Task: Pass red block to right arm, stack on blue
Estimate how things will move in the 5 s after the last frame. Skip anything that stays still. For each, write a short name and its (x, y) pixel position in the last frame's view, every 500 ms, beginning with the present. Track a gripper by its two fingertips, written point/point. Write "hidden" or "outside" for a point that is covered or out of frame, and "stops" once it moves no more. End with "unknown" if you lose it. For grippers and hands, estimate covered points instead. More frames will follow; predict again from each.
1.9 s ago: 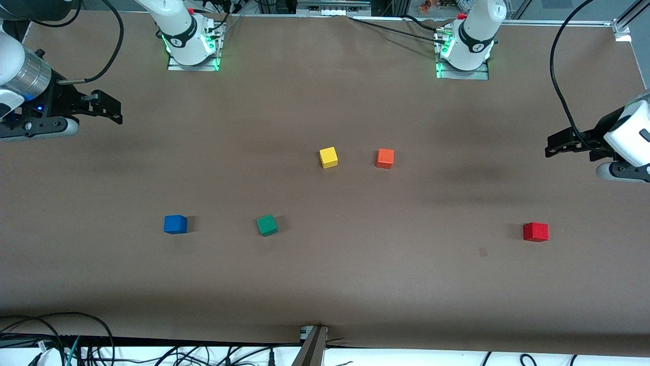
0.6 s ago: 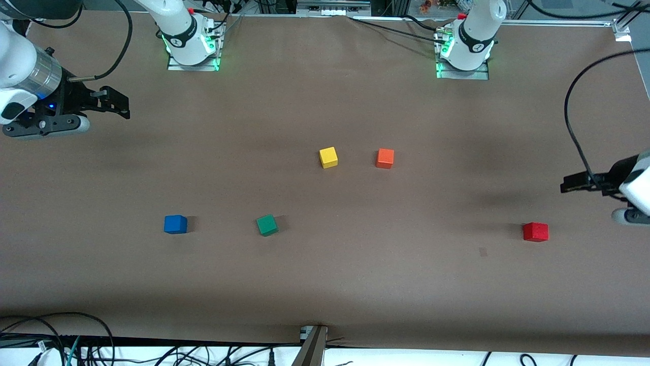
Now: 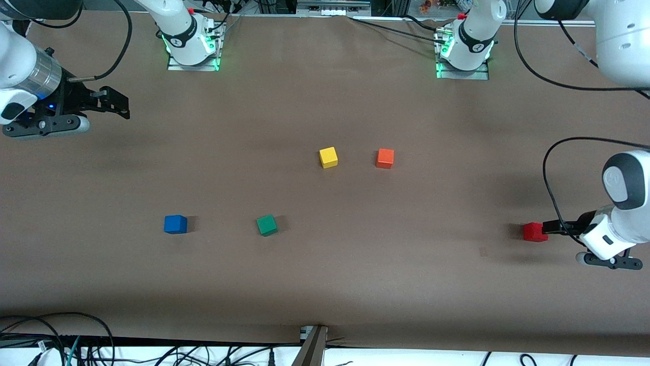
red block: (535, 232) (535, 232) (535, 232) (533, 232) (530, 237) (501, 230) (460, 216) (419, 202) (378, 192) (328, 188) (319, 193)
robot's left gripper: (544, 231)/(576, 235) (534, 234)/(563, 238) (524, 232)/(552, 236) (524, 229)/(544, 233) (527, 234)/(543, 237) (495, 227)/(510, 233) (455, 207)/(469, 217) (417, 191)/(425, 208) (377, 178)/(380, 201) (330, 174)/(332, 199) (319, 181)/(322, 205)
robot's right gripper: (87, 121)/(126, 116) (87, 121)/(126, 116) (87, 121)/(126, 116) (86, 121)/(125, 116) (86, 121)/(125, 116) (89, 131)/(128, 126) (110, 141)/(147, 133) (160, 137)/(188, 113) (194, 152)/(210, 120) (215, 179)/(221, 146) (217, 181)/(223, 150)

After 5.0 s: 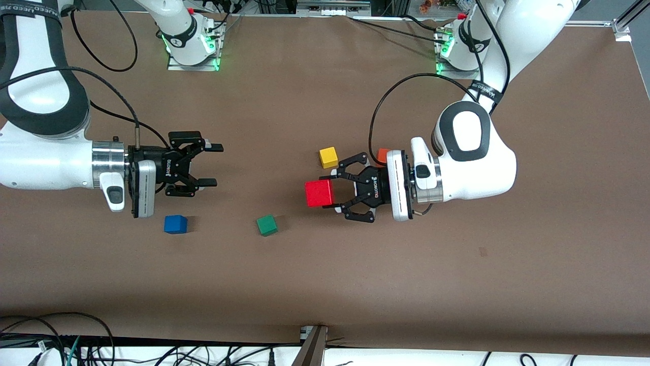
red block: (319, 193) (316, 195) (314, 197) (310, 196) (303, 196) (303, 196) (301, 197) stops
robot's left gripper: (319, 180)/(322, 205) (316, 181)/(319, 205) (315, 184)/(317, 209) (311, 183)/(314, 208) (303, 184)/(306, 208) (303, 185)/(306, 209) stops
robot's right gripper: (217, 181)/(223, 150) (232, 170)/(237, 151) (260, 172)/(262, 165) (274, 186)/(271, 185) (291, 188)/(287, 189) (299, 189)/(297, 190) (294, 195)/(290, 196) (291, 204)/(282, 209) (296, 199)/(283, 205) (299, 197)/(288, 203) (300, 198)/(292, 204)

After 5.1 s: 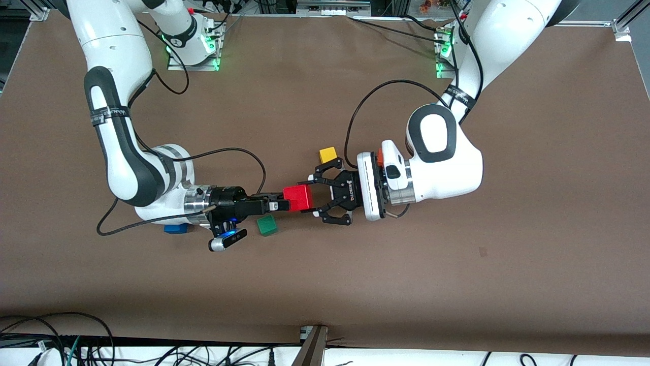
red block: (297, 198) (297, 199) (292, 201) (265, 201) (224, 200) (182, 199) (157, 201) (147, 204) (154, 208) (163, 214) (165, 218)
robot's left gripper: (297, 186)/(301, 210) (297, 187)/(301, 211) (297, 179)/(303, 216) (304, 184)/(312, 223) (339, 191)/(349, 227) (402, 188)/(420, 213) (460, 172)/(487, 191) (514, 172)/(549, 187) (563, 161)/(605, 168) (555, 138)/(596, 141) (551, 139)/(591, 142)
robot's right gripper: (301, 199)/(293, 204) (301, 200)/(295, 204) (300, 201)/(293, 204) (277, 207)/(273, 208) (238, 205)/(243, 202) (180, 203)/(194, 197) (137, 205)/(155, 201) (137, 207)/(157, 205) (143, 212)/(162, 210) (155, 217)/(172, 216) (154, 221)/(171, 221)

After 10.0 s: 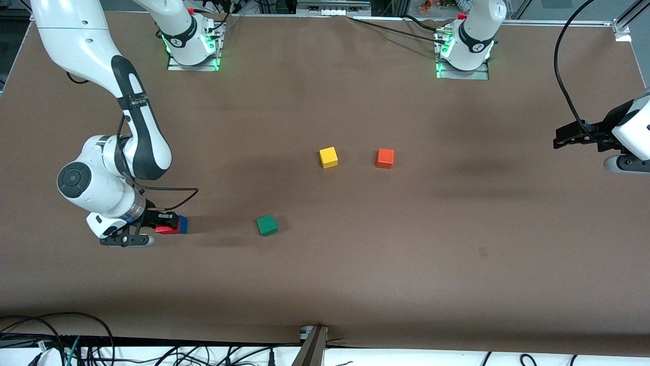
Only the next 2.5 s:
robot's right gripper: (157, 227)/(174, 227) (153, 226)/(178, 226) (147, 228)/(175, 228) (131, 225)/(162, 224) (108, 195)/(142, 194) (74, 143)/(114, 141)

